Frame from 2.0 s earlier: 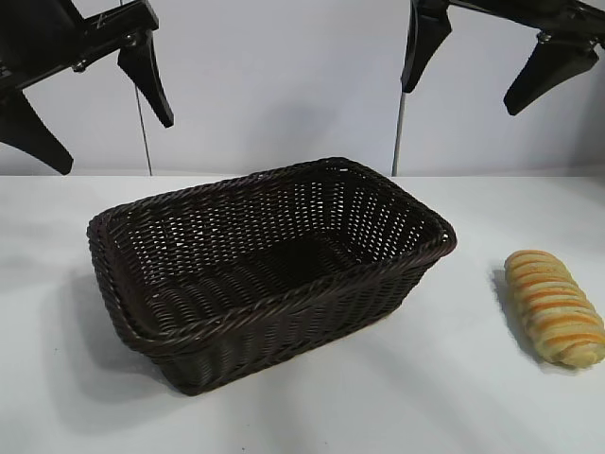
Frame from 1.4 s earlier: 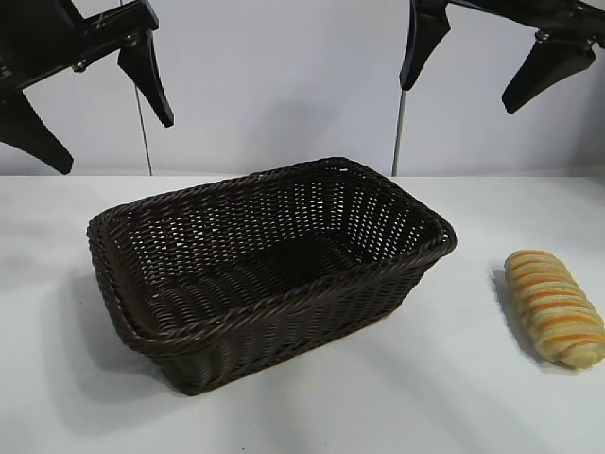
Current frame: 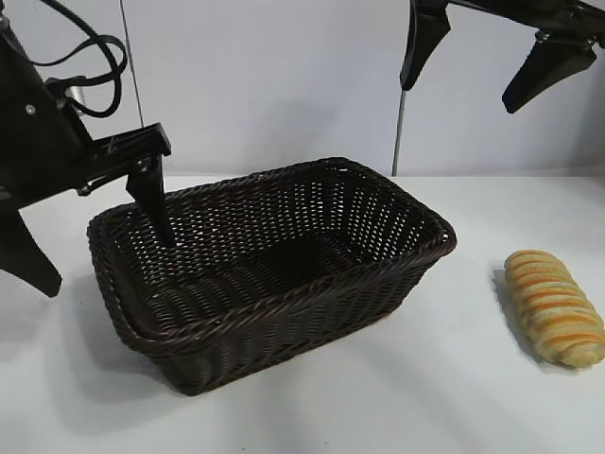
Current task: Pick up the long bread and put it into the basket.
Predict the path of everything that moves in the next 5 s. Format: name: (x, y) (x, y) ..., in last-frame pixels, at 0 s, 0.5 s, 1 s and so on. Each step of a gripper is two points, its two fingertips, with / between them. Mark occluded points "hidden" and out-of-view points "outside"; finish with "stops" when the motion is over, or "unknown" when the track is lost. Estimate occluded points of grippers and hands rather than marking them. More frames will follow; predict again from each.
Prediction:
dark wicker basket: (270, 272) (270, 272) (270, 272) (270, 274) (277, 285) (288, 264) (307, 217) (305, 262) (307, 270) stops
left gripper: (55, 295)/(172, 247) (70, 324)/(178, 276) (78, 336)/(180, 287) (108, 311)/(146, 304) (106, 301)/(143, 304) (114, 264)/(156, 272) (134, 204)/(177, 218) (144, 242)/(183, 255) (128, 243)/(223, 227) (93, 190)/(192, 163) (56, 166)/(161, 145)

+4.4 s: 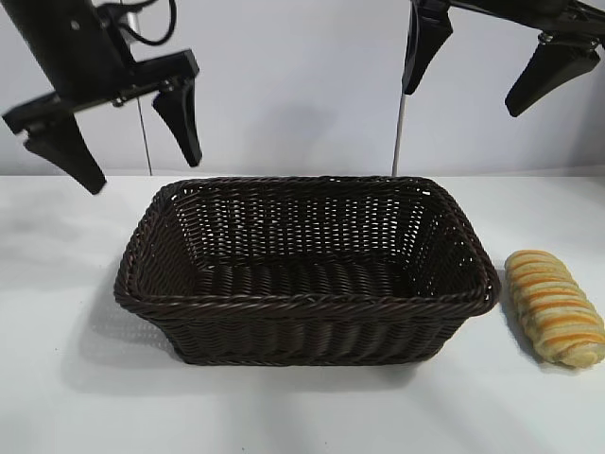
long striped bread: (554, 308) (554, 308) (554, 308) (554, 308) (554, 308) (554, 308) (554, 308) (554, 308) (554, 308) (556, 308) (572, 219)
left gripper: (97, 193)/(196, 166) (57, 167)/(163, 145) (53, 166)/(160, 145) (52, 167)/(160, 144) (52, 167)/(160, 144) (53, 167)/(161, 143) (58, 164)/(165, 137) stops
right gripper: (407, 95)/(512, 116) (409, 98)/(515, 120) (409, 98)/(515, 120) (425, 106)/(533, 124) (495, 131)/(603, 129) (563, 209)/(603, 212) (550, 262)/(603, 266) (534, 271)/(603, 278) (512, 293)/(603, 301) (540, 308)/(588, 302) (559, 223)/(597, 214)

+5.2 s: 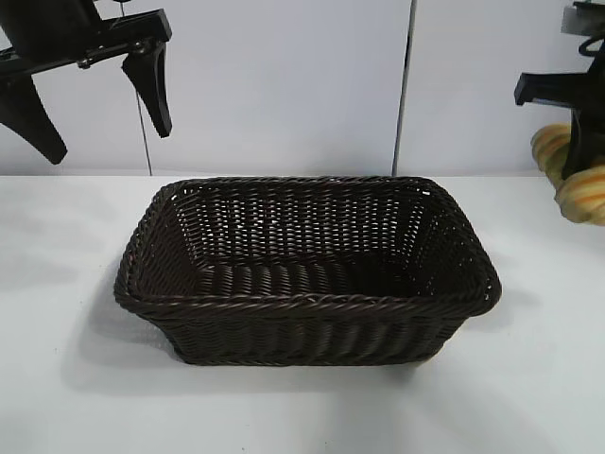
long striped bread: (579, 174) (512, 139) (378, 156) (340, 197) (330, 238) (330, 258) stops
right gripper: (566, 179)/(603, 170) (495, 147)/(534, 134) (372, 170)/(397, 152) (338, 212)/(360, 191) (329, 253)/(350, 231) (313, 256)/(355, 224) (359, 207)/(433, 189) (426, 151)/(529, 157) (452, 158)/(562, 169) (439, 151)/(549, 173) (412, 141)/(521, 173)

